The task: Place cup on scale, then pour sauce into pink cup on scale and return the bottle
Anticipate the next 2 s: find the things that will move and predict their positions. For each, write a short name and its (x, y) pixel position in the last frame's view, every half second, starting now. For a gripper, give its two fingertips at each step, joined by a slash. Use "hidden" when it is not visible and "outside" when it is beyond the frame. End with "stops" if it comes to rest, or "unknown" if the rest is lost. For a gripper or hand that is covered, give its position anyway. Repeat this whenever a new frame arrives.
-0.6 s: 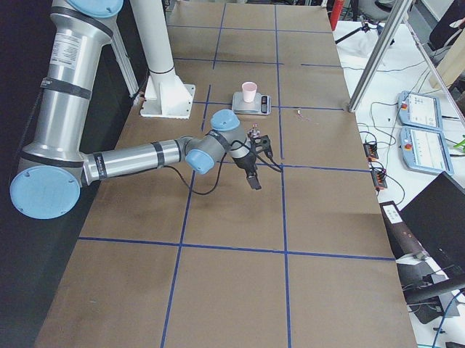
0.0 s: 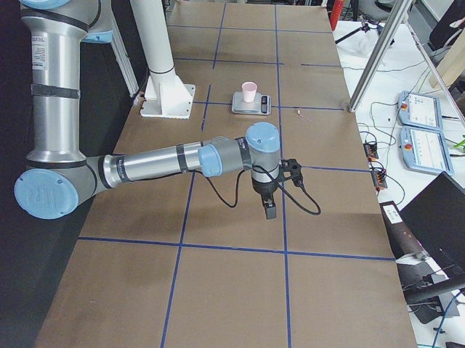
robot's right gripper: (262, 196)/(268, 219) (237, 216)/(237, 239) stops

